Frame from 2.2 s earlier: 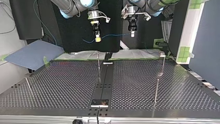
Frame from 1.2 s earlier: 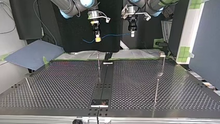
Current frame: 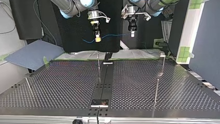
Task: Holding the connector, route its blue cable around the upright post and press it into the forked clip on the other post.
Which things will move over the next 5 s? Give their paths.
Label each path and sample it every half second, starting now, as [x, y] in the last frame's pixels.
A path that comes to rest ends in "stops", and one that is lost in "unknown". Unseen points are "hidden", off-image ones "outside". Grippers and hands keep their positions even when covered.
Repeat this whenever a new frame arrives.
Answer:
robot's right gripper: [98, 39] [98, 39] [98, 39] [98, 39] [98, 39] [98, 39] [98, 39] [98, 39] [99, 40] [100, 35] [102, 37]

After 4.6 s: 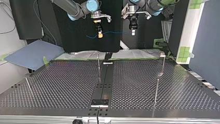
thin blue cable: [124, 33] [125, 35] [125, 37] [126, 42] [127, 46] [128, 51] [130, 57] [132, 63] [136, 71] [137, 77] [137, 81]
robot's left gripper: [133, 34] [135, 35] [137, 38] [139, 41] [142, 46] [145, 51] [148, 58] [157, 65] [171, 77] [174, 86] [174, 88]
robot's right gripper: [100, 35] [102, 37] [101, 42] [101, 46] [98, 52] [96, 57] [95, 62] [96, 67] [96, 72] [99, 75] [101, 77]

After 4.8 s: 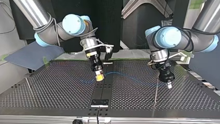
thin blue cable: [137, 80] [137, 82] [137, 83] [137, 82] [136, 80] [135, 78] [134, 76] [132, 73] [131, 71] [130, 69] [129, 67]
robot's left gripper: [170, 87] [178, 89] [171, 89] [167, 86] [163, 86] [161, 83] [159, 82] stops
robot's right gripper: [101, 77] [101, 77] [100, 78] [102, 74] [103, 71] [103, 67] [101, 63] [102, 58] [101, 53] [100, 47] [96, 43]

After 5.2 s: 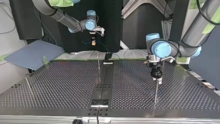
thin blue cable: [129, 67] [127, 67] [127, 66] [126, 67] [126, 67] [130, 64] [133, 62] stops
robot's left gripper: [158, 81] [157, 81] [157, 81] [156, 80] [156, 80] [157, 79] [158, 77] [156, 75] [156, 68] [158, 60] [163, 65]
robot's right gripper: [94, 42] [89, 43] [89, 41] [88, 40] [86, 41] [83, 42] [81, 44] stops

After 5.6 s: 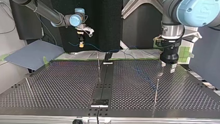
robot's left gripper: [169, 68] [165, 61] [160, 63] [165, 63] [171, 60] [172, 60] [171, 60] [170, 62] [168, 68] [158, 75] [150, 77]

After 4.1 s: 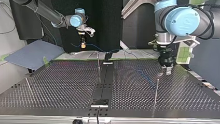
thin blue cable: [136, 61] [136, 61] [136, 61] [135, 61] [133, 62] [131, 64] [129, 66] stops
robot's left gripper: [167, 70] [155, 75] [150, 79] [149, 82] [146, 89] [147, 97] [147, 101] [142, 94] [136, 85] [134, 76] [132, 69]

